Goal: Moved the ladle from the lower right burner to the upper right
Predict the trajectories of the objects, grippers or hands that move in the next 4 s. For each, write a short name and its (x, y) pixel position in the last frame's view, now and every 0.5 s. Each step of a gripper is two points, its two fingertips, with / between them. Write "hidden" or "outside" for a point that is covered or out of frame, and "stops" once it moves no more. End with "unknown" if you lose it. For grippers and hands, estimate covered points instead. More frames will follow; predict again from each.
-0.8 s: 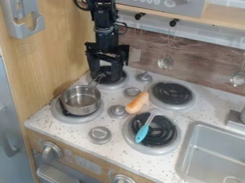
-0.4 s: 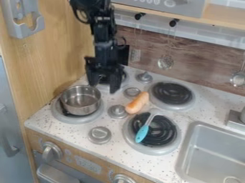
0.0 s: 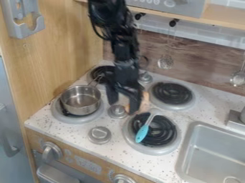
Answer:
ladle with turquoise handle: (147, 126) (146, 125) (145, 125) (148, 119) (164, 95) (176, 76) (175, 81) (173, 85) (173, 87)
black robot gripper: (112, 104)/(132, 113) (118, 115)/(134, 123) (124, 126)/(136, 133) (132, 130)/(141, 137) (150, 108)/(157, 113) (161, 90)/(169, 94) (147, 86)/(161, 92) (134, 82)/(153, 89) (126, 79)/(149, 88)

